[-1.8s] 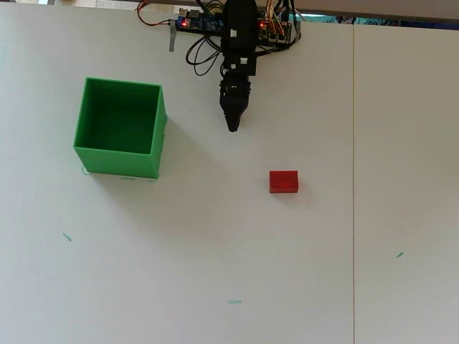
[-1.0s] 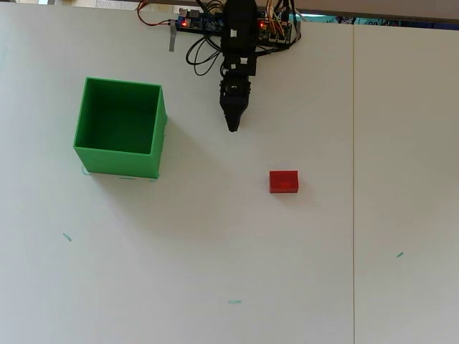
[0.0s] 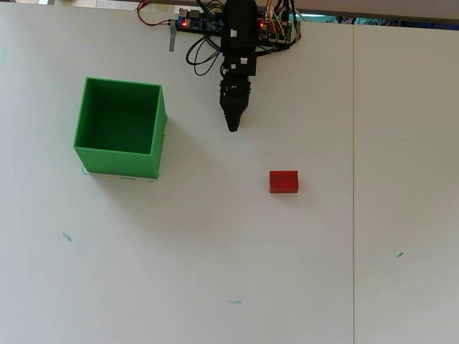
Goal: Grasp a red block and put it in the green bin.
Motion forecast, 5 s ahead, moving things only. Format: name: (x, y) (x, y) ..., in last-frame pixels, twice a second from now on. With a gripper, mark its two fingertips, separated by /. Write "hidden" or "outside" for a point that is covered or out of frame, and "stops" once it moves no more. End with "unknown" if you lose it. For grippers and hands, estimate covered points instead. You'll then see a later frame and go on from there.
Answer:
black gripper: (233, 130)/(233, 128) (233, 131)/(233, 128) (235, 133)/(235, 130) (255, 141)/(254, 138) (268, 150)/(268, 145) (272, 159)/(272, 152) (283, 169)/(282, 159) (299, 183)/(300, 167) (277, 197)/(279, 178) (284, 199)/(285, 178) (290, 200)/(290, 179)

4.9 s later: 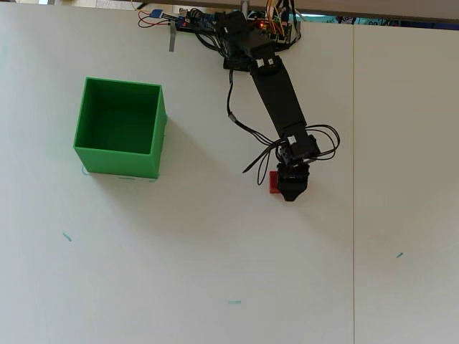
red block: (284, 182) (284, 184) (285, 185) (278, 175) (235, 129) (186, 103) (149, 88) (127, 89) (106, 91) (110, 117) (119, 143)
black gripper: (290, 200)/(290, 178) (291, 199)/(290, 180) (292, 199)/(290, 181) (285, 188)/(283, 171) (240, 139)/(240, 128) (190, 113)/(193, 102) (151, 98)/(156, 88) (127, 100)/(134, 91) (104, 102)/(113, 93) (98, 101)/(110, 91) (104, 104)/(117, 93)

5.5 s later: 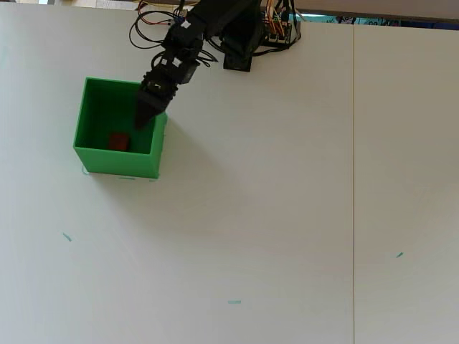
black gripper: (138, 128)/(145, 115) (193, 131)/(194, 126) (215, 129)/(216, 126) (232, 130)/(232, 128) stops

